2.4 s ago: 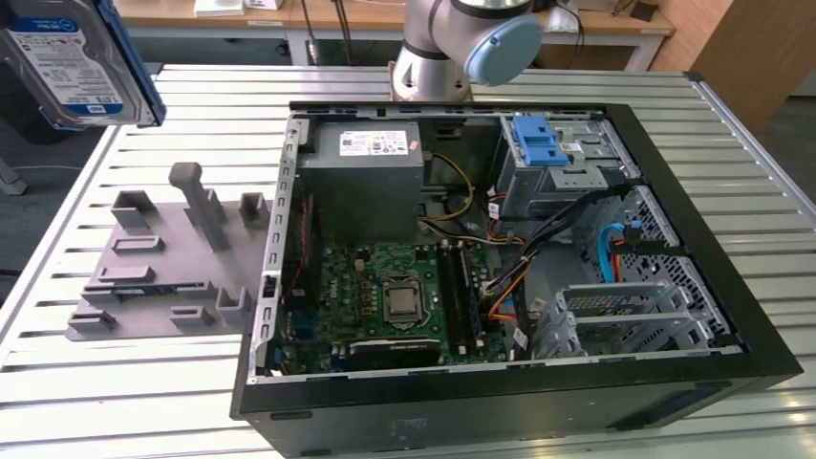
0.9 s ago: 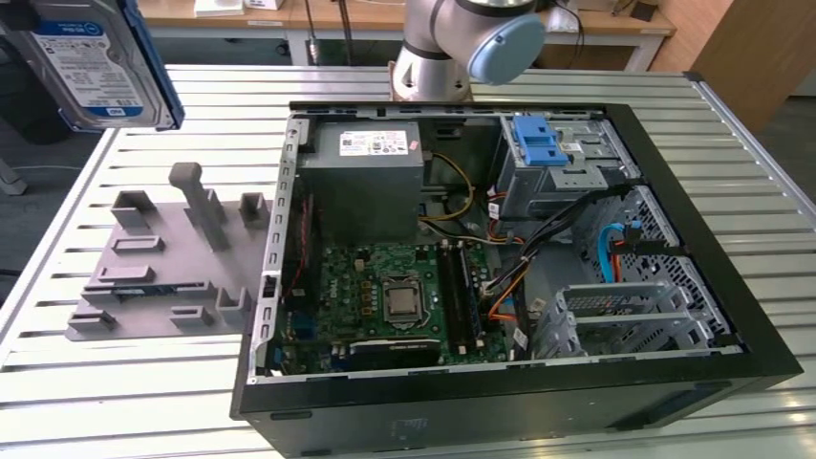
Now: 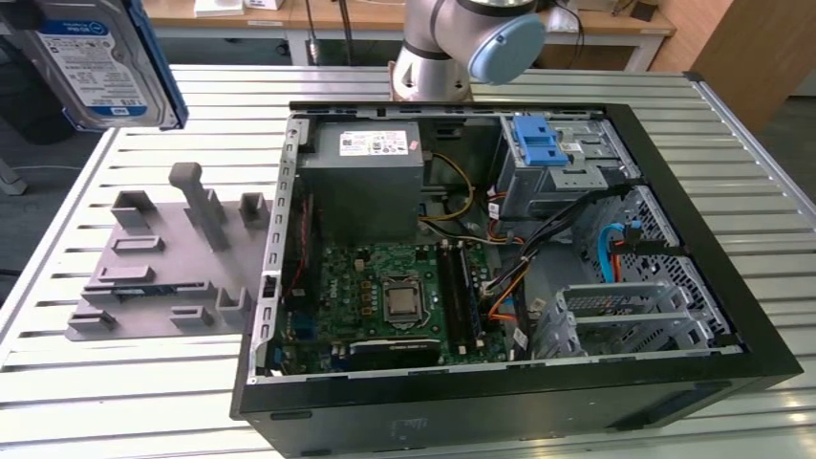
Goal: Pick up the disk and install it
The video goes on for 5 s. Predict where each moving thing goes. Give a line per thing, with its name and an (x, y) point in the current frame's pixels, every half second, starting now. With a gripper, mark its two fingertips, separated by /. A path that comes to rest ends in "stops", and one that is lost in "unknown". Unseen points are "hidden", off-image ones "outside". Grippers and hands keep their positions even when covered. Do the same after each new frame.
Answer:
hard disk in blue caddy: (99, 62) (97, 59) (95, 60) (94, 64) (98, 68) (103, 69) (110, 70) (113, 70) (117, 70) stops
gripper: (51, 17)/(37, 33) (47, 11)/(33, 27) (44, 13)/(30, 29) (40, 17)/(26, 33) (43, 20)/(29, 37) (50, 22)/(36, 39) (58, 23)/(44, 40) (66, 23)/(52, 40) stops

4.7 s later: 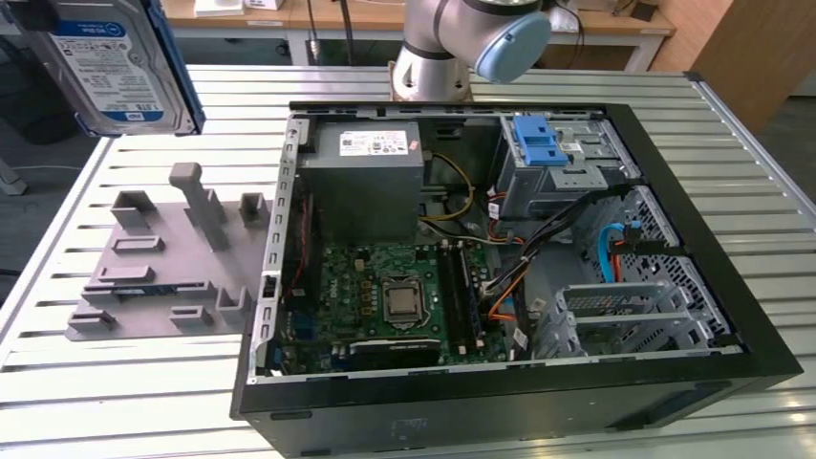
hard disk in blue caddy: (116, 66) (122, 66) (127, 68) (133, 68) (139, 69) (145, 69) (154, 69) (164, 69) (174, 69) (185, 69) (195, 69)
gripper: (64, 17)/(50, 34) (70, 18)/(57, 35) (76, 18)/(63, 35) (82, 19)/(69, 36) (87, 19)/(75, 36) (94, 19)/(82, 36) (105, 19)/(93, 36) (116, 19)/(104, 36) (128, 19)/(117, 36) (139, 19)/(129, 36) (151, 20)/(141, 36)

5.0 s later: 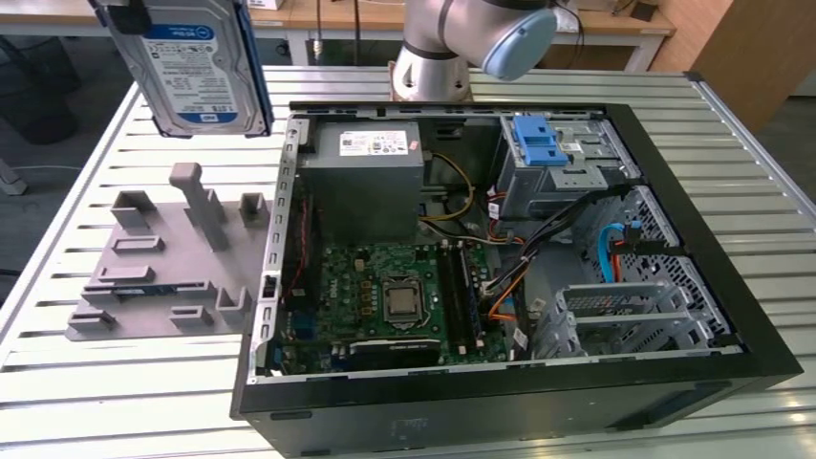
hard disk in blue caddy: (195, 69) (204, 70) (211, 73) (215, 77) (216, 81) (224, 83) (237, 84) (249, 84) (261, 84) (273, 85) (284, 86)
gripper: (151, 20)/(141, 36) (162, 21)/(153, 38) (167, 23)/(158, 40) (169, 27)/(160, 44) (169, 31)/(160, 49) (177, 34)/(168, 52) (192, 34)/(184, 53) (206, 35)/(198, 53) (218, 35)/(211, 53) (231, 36)/(225, 54) (244, 36)/(239, 54)

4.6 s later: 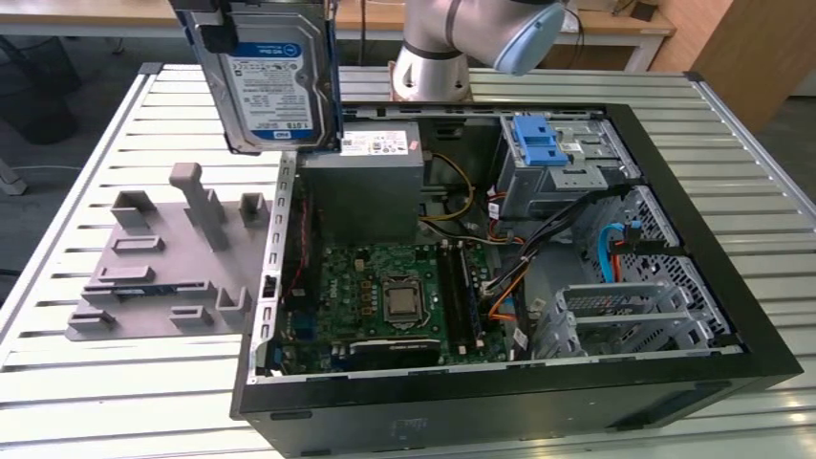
hard disk in blue caddy: (275, 85) (286, 86) (297, 86) (308, 86) (321, 87) (330, 87) (340, 88) (349, 88) (358, 89) (366, 89) (375, 89)
gripper: (233, 36)/(228, 54) (246, 36)/(241, 54) (257, 36)/(252, 54) (270, 37)/(266, 55) (284, 37)/(280, 55) (293, 38)/(290, 56) (305, 38)/(302, 56) (315, 39)/(313, 56) (325, 39)/(323, 57) (333, 40)/(332, 58) (341, 41)/(340, 59)

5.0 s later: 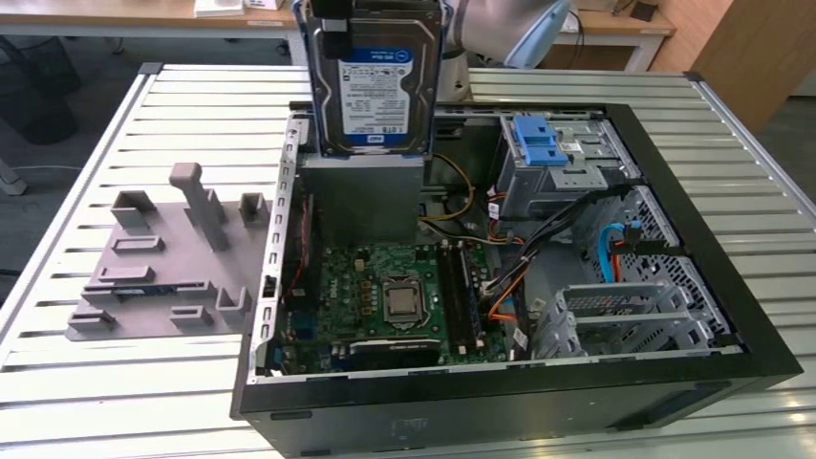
hard disk in blue caddy: (375, 89) (385, 90) (393, 92) (397, 96) (400, 100) (410, 102) (424, 102) (433, 105) stops
gripper: (341, 41)/(340, 59) (352, 41)/(352, 59) (359, 41)/(360, 59) (361, 47)/(361, 66) (362, 52)/(363, 71) (372, 53)/(373, 72) (391, 54)/(393, 73) (400, 55)/(402, 74) stops

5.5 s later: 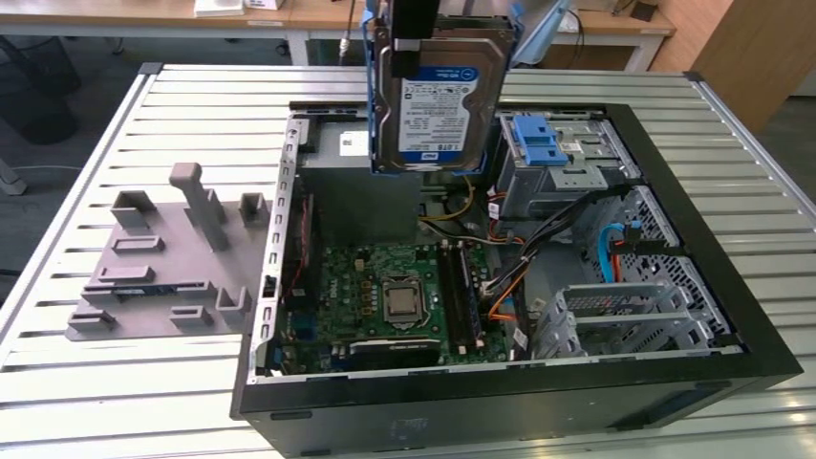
hard disk in blue caddy: (437, 106) (443, 108) (449, 111) (455, 113) (461, 117) (466, 123) (470, 129) stops
gripper: (402, 57)/(405, 76) (407, 57)/(410, 76) (417, 57)/(420, 76) (424, 59)/(428, 79) (426, 72)/(430, 93) (430, 83)/(434, 105) (436, 86)/(440, 108) stops

